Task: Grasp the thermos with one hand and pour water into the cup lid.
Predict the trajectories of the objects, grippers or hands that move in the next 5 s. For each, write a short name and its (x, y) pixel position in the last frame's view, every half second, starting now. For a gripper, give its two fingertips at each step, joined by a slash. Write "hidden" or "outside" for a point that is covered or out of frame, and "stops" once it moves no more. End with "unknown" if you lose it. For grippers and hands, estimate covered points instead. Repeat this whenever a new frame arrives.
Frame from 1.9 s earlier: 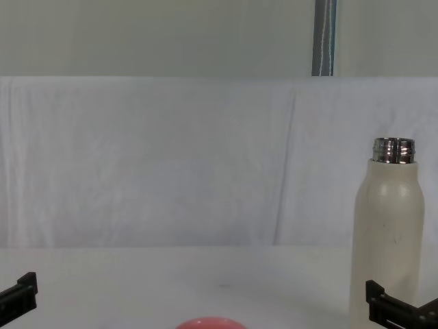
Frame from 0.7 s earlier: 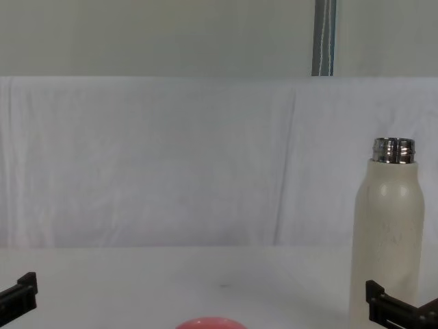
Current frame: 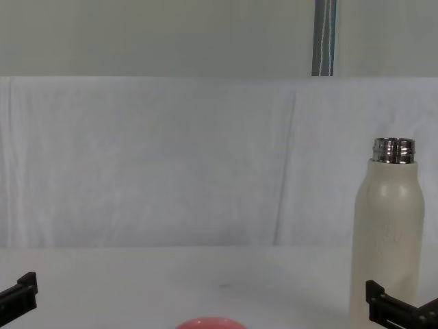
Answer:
right gripper: (370, 290)/(437, 276) (370, 290)/(437, 276) (370, 290)/(437, 276) (368, 294)/(437, 278) (371, 293)/(436, 280) (374, 286)/(435, 276) (376, 272)/(433, 266) (368, 266)/(426, 260) (361, 268)/(422, 262) (358, 273)/(422, 268) (353, 271)/(416, 266)

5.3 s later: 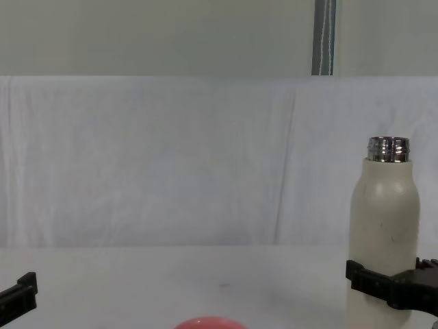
cream thermos bottle: (383, 245) (383, 245) (383, 245) (383, 245) (386, 232) (381, 225) (372, 225) (361, 238) (357, 248) (351, 260) (341, 266)
right gripper: (350, 269)/(413, 265) (348, 269)/(413, 265) (349, 269)/(411, 265) (349, 269)/(410, 265) (352, 252)/(414, 243) (351, 255)/(412, 226) (348, 265)/(407, 216) (345, 281)/(398, 220) (347, 291)/(390, 223) (349, 302)/(383, 229) (348, 307)/(371, 229)

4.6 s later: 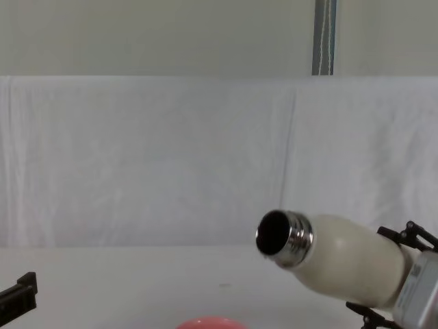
cream thermos bottle: (349, 263) (339, 267) (338, 254) (329, 256) (320, 257) (317, 262) (317, 263) (317, 260) (317, 258) stops
right gripper: (348, 305)/(379, 230) (348, 308)/(370, 229) (348, 292)/(370, 217) (340, 293)/(359, 217) (332, 294)/(348, 217) (332, 297)/(344, 219) (333, 297)/(342, 218) (334, 294)/(342, 215) (335, 291)/(341, 212) (334, 290)/(340, 211) (333, 288)/(338, 209)

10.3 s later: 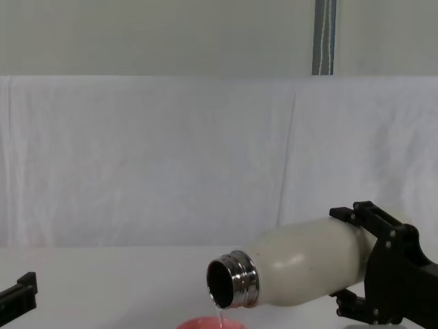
cream thermos bottle: (308, 260) (307, 260) (306, 263) (321, 240) (341, 212) (362, 189) (383, 188) (393, 200) (398, 221) (391, 226) (385, 231)
right gripper: (328, 292)/(331, 212) (328, 292)/(330, 212) (326, 295)/(328, 215) (327, 276)/(348, 208) (330, 252)/(374, 198) (335, 230)/(399, 192) (350, 221)/(416, 202) (358, 228)/(424, 216) (363, 247)/(427, 239) (357, 250)/(420, 243) (351, 254)/(413, 247)

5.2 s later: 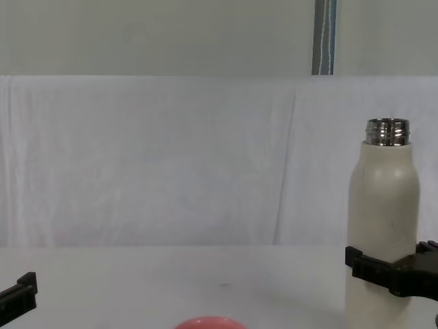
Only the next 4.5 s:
cream thermos bottle: (382, 233) (375, 233) (367, 233) (360, 234) (357, 238) (355, 240) stops
right gripper: (349, 256)/(410, 248) (342, 254)/(401, 248) (334, 253)/(392, 248) (327, 252)/(383, 248) (325, 256)/(381, 252) stops

